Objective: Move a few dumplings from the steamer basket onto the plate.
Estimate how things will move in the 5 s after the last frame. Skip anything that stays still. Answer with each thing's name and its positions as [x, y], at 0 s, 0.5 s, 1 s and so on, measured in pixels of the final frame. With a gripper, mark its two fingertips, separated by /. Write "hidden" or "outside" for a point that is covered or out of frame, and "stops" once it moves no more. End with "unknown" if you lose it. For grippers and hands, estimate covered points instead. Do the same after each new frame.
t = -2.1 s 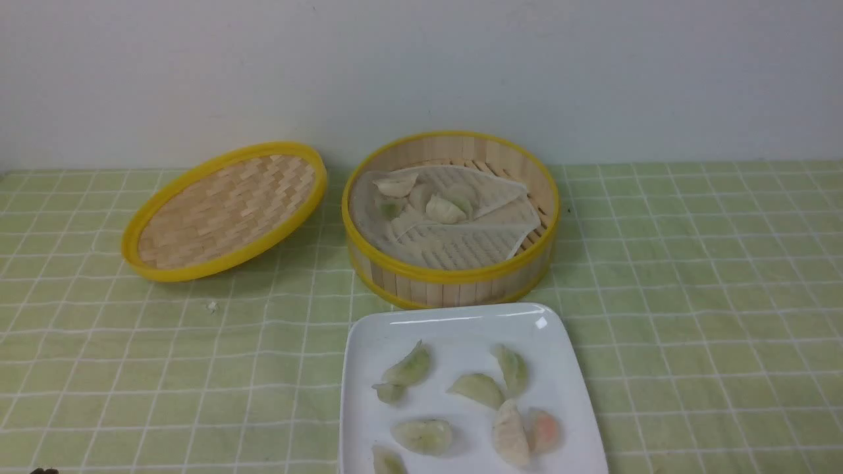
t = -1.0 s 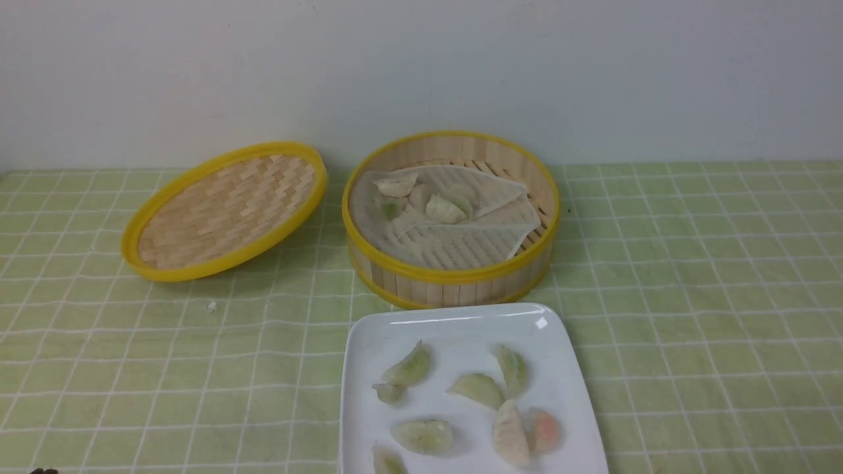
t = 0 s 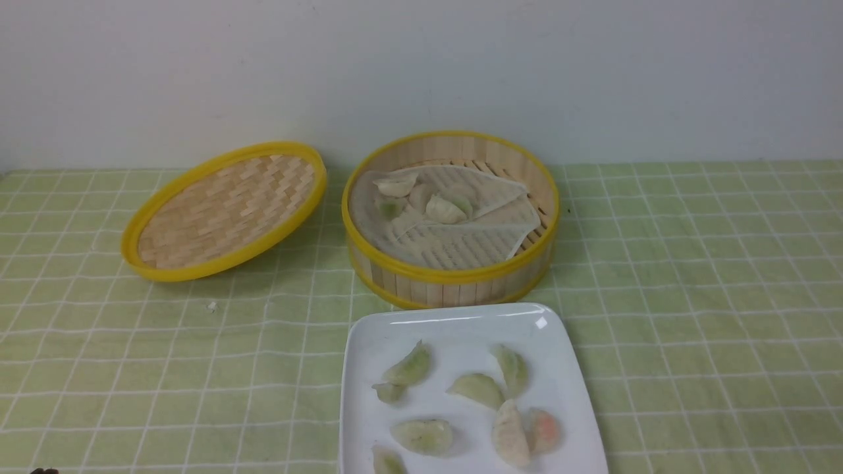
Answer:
green dumpling: [390, 207] [390, 207] [390, 207] [390, 207] hidden hidden hidden hidden hidden [442, 346] [438, 369]
robot's left gripper: outside [1, 398]/[1, 398] [53, 240]/[53, 240] [230, 217]/[230, 217] [341, 161]/[341, 161] [377, 183]/[396, 197] [385, 207]/[397, 216] [384, 167]/[396, 175] [434, 202]/[448, 207] [452, 345]/[464, 354] [425, 323]/[460, 343]
robot's right gripper: outside outside outside outside outside [842, 279]/[842, 279] [842, 280]/[842, 280] [840, 283]/[840, 283] [834, 285]/[834, 285] [833, 301]/[833, 301] [807, 263]/[807, 263]

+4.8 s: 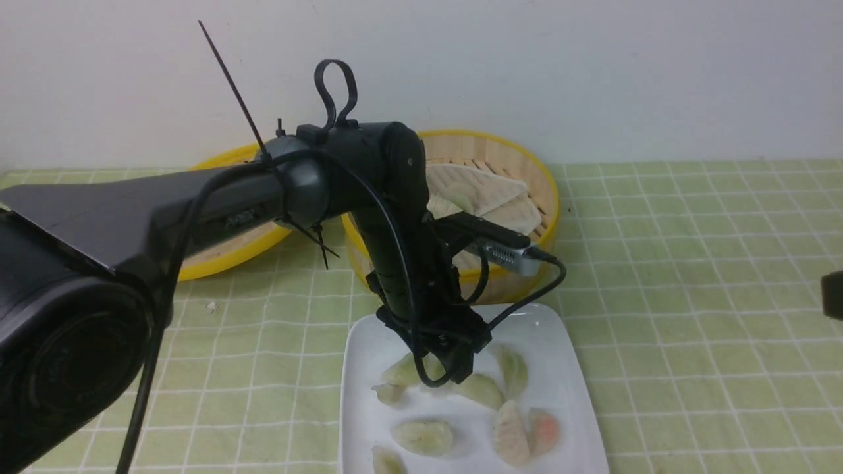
pink dumpling: [460, 195] [460, 195] [460, 195] [460, 195] [458, 193] [459, 194] [461, 194] [463, 188] [465, 183] [505, 181] [517, 241]
robot's left gripper: [433, 355]/[462, 375] [397, 240]/[398, 240] [227, 279]/[227, 279] outside outside outside outside outside outside outside outside
robot's right gripper: [836, 297]/[836, 297] [743, 143]/[743, 143] [555, 132]/[564, 129] [490, 166]/[514, 156] [474, 191]/[496, 179] [457, 181]/[479, 169] [454, 180]/[475, 168] [457, 191]/[474, 182] [477, 169]/[481, 166] [531, 118]/[533, 117] [541, 280]/[542, 280]

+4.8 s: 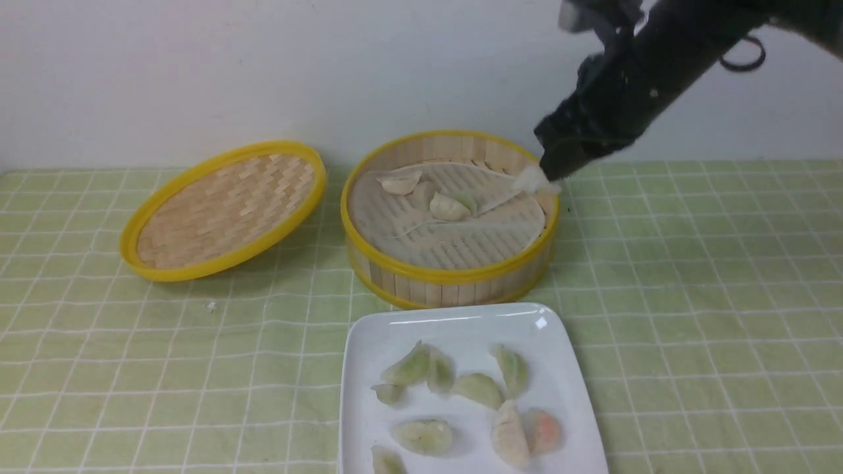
pink dumpling: [532, 180] [486, 363] [468, 425] [465, 425] stops
green dumpling: [461, 203] [461, 203] [462, 203] [462, 203] [463, 203] [466, 197] [507, 112] [499, 253] [483, 357] [482, 367] [482, 367]
robot's left gripper: outside outside [8, 277]/[8, 277] [26, 287]/[26, 287] [26, 287]/[26, 287] [28, 288]/[28, 288] [31, 290]/[31, 290] [32, 298]/[32, 298] [42, 305]/[42, 305] [43, 305]/[43, 305] [55, 179]/[55, 179]
robot's right gripper: [549, 169]/[552, 168] [495, 344]/[505, 339] [480, 150]/[508, 133] [477, 180]/[500, 167] [464, 199]/[485, 188] [460, 210]/[469, 205] [510, 33]/[522, 29] [505, 331]/[516, 325] [482, 358]/[518, 334] [659, 94]/[661, 93] outside

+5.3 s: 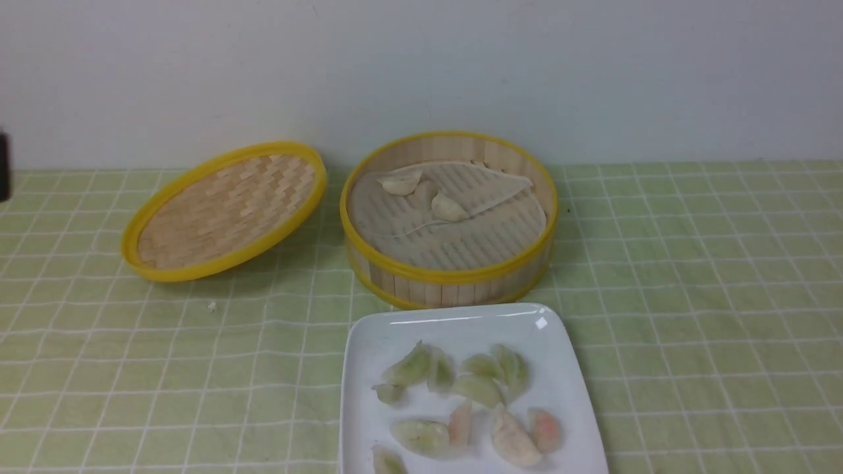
robot's left gripper: outside outside [8, 438]/[8, 438] [71, 392]/[71, 392] outside outside stops

